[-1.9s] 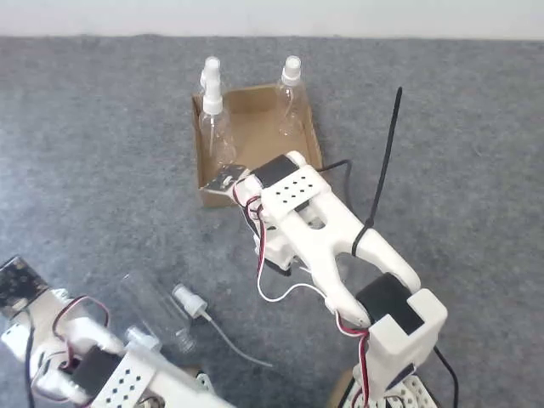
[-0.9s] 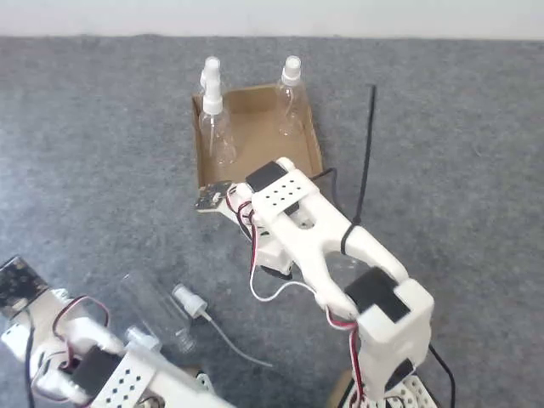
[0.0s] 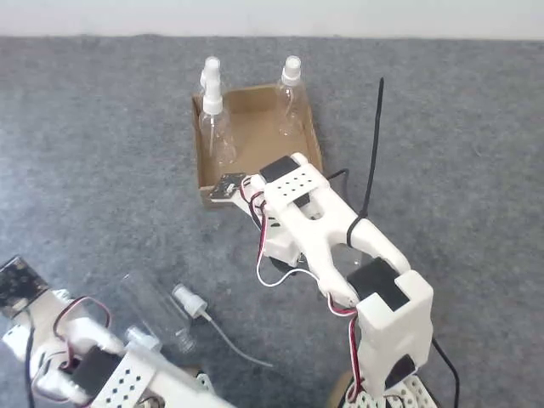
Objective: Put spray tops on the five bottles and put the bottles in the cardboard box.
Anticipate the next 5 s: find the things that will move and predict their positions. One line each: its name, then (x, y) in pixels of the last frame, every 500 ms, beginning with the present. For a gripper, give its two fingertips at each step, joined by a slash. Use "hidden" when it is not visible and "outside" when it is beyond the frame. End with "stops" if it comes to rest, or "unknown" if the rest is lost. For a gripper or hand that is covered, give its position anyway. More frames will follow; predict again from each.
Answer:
clear plastic bottle: (331, 248) (328, 247) (315, 246) (302, 245) (296, 244) (292, 241) (293, 233) (305, 224) stops
clear plastic bottle: (157, 309) (157, 309) (157, 309) (157, 309) (157, 309) (157, 309) (157, 309) (157, 309) (157, 309) (157, 309) (170, 301)
left gripper: (61, 342)/(80, 323) (63, 340)/(82, 321) (68, 335)/(89, 317) (72, 330)/(96, 312) (72, 330)/(96, 312) (72, 330)/(96, 312) (71, 328)/(95, 310) (75, 317)/(103, 304) (85, 309)/(115, 304) (90, 307)/(120, 306) (99, 302)/(128, 305)
right gripper: (313, 266)/(343, 235) (309, 264)/(338, 235) (297, 261)/(326, 232) (285, 258)/(314, 229) (279, 254)/(310, 227) (274, 248)/(305, 223) (275, 237)/(308, 214) (284, 226)/(320, 205) stops

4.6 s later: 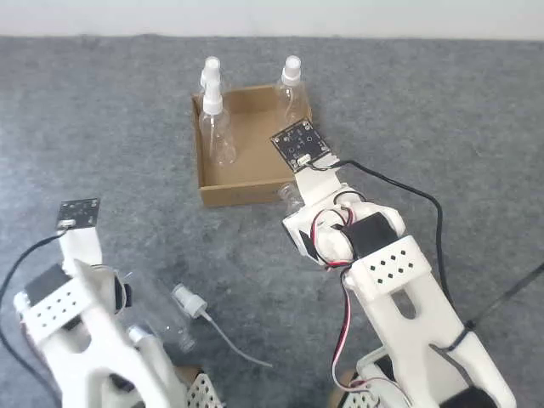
clear plastic bottle: (307, 222) (307, 222) (308, 221) (321, 215) (332, 209) (342, 202) (353, 196) stops
clear plastic bottle: (157, 309) (173, 299) (196, 287) (209, 282) (208, 281) (202, 281) (197, 281) (197, 281) (189, 283) (184, 285) (177, 289)
white spray top with tube: (205, 315) (213, 306) (230, 293) (257, 281) (264, 278) (264, 279) (264, 280) (264, 280) (246, 290) (242, 294) (237, 286)
left gripper: (91, 306)/(121, 306) (101, 301)/(130, 305) (131, 284)/(161, 289) (154, 259)/(183, 264) (177, 252)/(207, 257) (203, 252)/(232, 256) (228, 252)/(258, 255) (230, 258)/(258, 259) (234, 260)/(258, 263) (239, 264)/(256, 267) (232, 255)/(248, 257)
right gripper: (286, 224)/(322, 203) (286, 224)/(322, 203) (288, 223)/(324, 202) (300, 214)/(337, 197) (311, 205)/(350, 191) (321, 196)/(361, 185) (331, 188)/(371, 179) stops

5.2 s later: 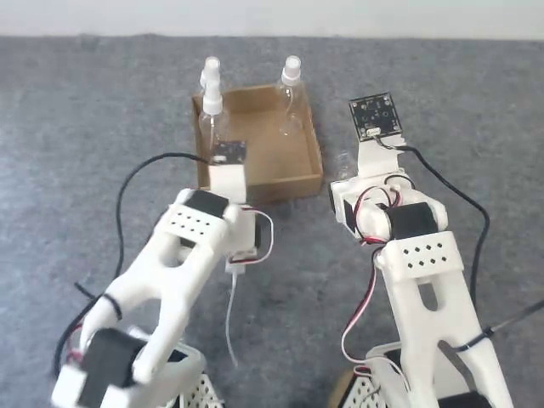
clear plastic bottle: (353, 196) (358, 198) (343, 201) (326, 209) (315, 213) (307, 214) (304, 215) (304, 215) (305, 215) (307, 214) (312, 213)
white spray top with tube: (234, 282) (231, 268) (207, 232) (199, 200) (196, 165) (197, 127) (219, 105) (234, 106) (261, 126) (287, 152) (296, 174)
left gripper: (228, 250)/(244, 252) (224, 231)/(241, 232) (194, 198)/(211, 196) (177, 167)/(200, 162) (170, 130)/(197, 124) (169, 90)/(197, 83) (190, 69)/(221, 61) (209, 65)/(237, 62) (240, 88)/(268, 85) (271, 120)/(297, 120) (281, 145)/(306, 147)
right gripper: (331, 188)/(371, 179) (335, 187)/(377, 178) (319, 194)/(360, 181) (301, 205)/(341, 187) (289, 210)/(330, 191) (281, 211)/(322, 193) (278, 212)/(319, 194) (278, 212)/(319, 194) (278, 212)/(319, 194) (279, 211)/(320, 193) (283, 209)/(325, 189)

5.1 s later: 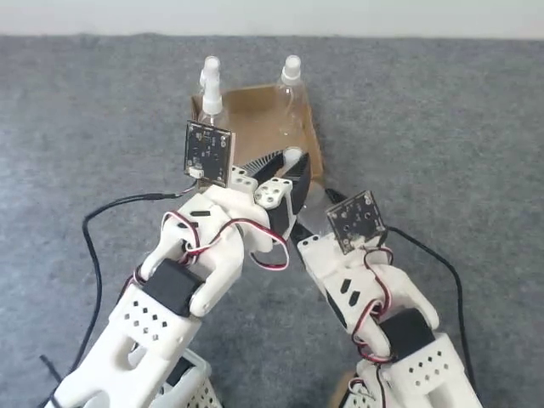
clear plastic bottle: (313, 212) (315, 216) (315, 217) (315, 216) (314, 215) (314, 214) (315, 206) (317, 198) (315, 186) (301, 155) (286, 124)
white spray top with tube: (298, 178) (300, 184) (298, 186) (299, 187) (297, 186) (297, 184) (298, 176) (299, 168) (297, 155) (287, 121) (277, 87)
left gripper: (283, 150)/(308, 152) (286, 156)/(310, 157) (284, 159)/(308, 162) (281, 179)/(319, 192) (254, 175)/(298, 188) (201, 165)/(246, 168) (180, 169)/(223, 168) (159, 174)/(200, 169) (142, 178)/(181, 169) stops
right gripper: (284, 208)/(326, 189) (285, 211)/(328, 192) (285, 211)/(327, 193) (285, 210)/(327, 191) (284, 209)/(326, 191) (284, 207)/(327, 189) (283, 199)/(328, 180) (283, 190)/(329, 170) (280, 177)/(327, 157) (269, 143)/(315, 128) (259, 109)/(302, 99)

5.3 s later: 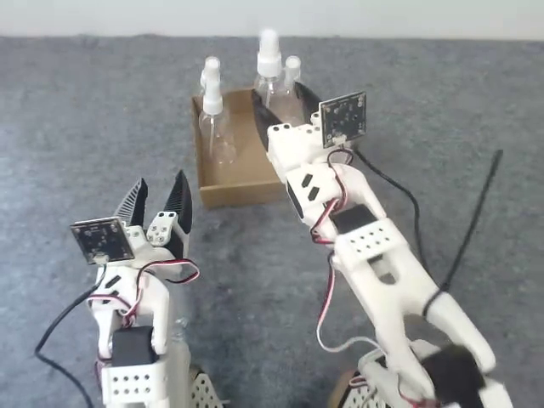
clear plastic bottle: (278, 105) (271, 111) (269, 118) (264, 118) (264, 121) (264, 121) (262, 121) (266, 120) (267, 122) (269, 125) (274, 129)
white spray top with tube: (271, 67) (266, 76) (264, 86) (261, 86) (260, 90) (260, 90) (258, 90) (262, 89) (264, 92) (266, 96) (276, 104)
right gripper: (252, 89)/(295, 82) (247, 95)/(287, 88) (246, 105)/(283, 102) (244, 105)/(279, 103) (242, 107)/(277, 106) (242, 107)/(277, 106) (241, 109)/(276, 105) (246, 109)/(280, 104) (247, 111)/(282, 106) (248, 113)/(283, 109) (253, 119)/(291, 114)

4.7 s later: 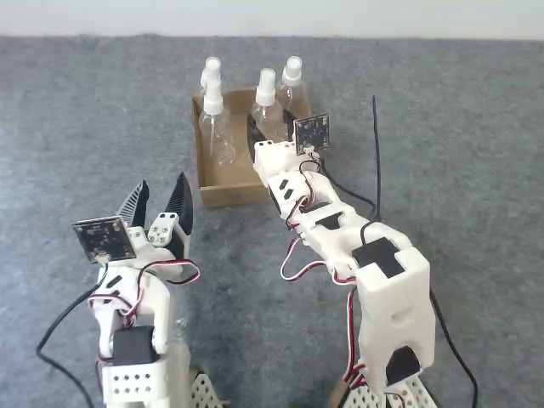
white spray top with tube: (267, 97) (281, 108) (273, 102) stops
left gripper: (144, 179)/(183, 172) (144, 179)/(183, 172) (144, 179)/(183, 172) (144, 179)/(183, 172) (139, 181)/(177, 171) (134, 182)/(172, 171) (106, 188)/(142, 172) (73, 196)/(106, 174) (56, 204)/(88, 179) (42, 211)/(71, 182) (26, 217)/(52, 185)
right gripper: (249, 114)/(284, 110) (255, 122)/(295, 116) (254, 126)/(294, 119) (255, 129)/(295, 122) (257, 132)/(298, 125) (260, 135)/(302, 128) (266, 144)/(308, 135) (273, 155)/(314, 144) (276, 167)/(317, 155) (255, 204)/(293, 185) (225, 243)/(258, 218)

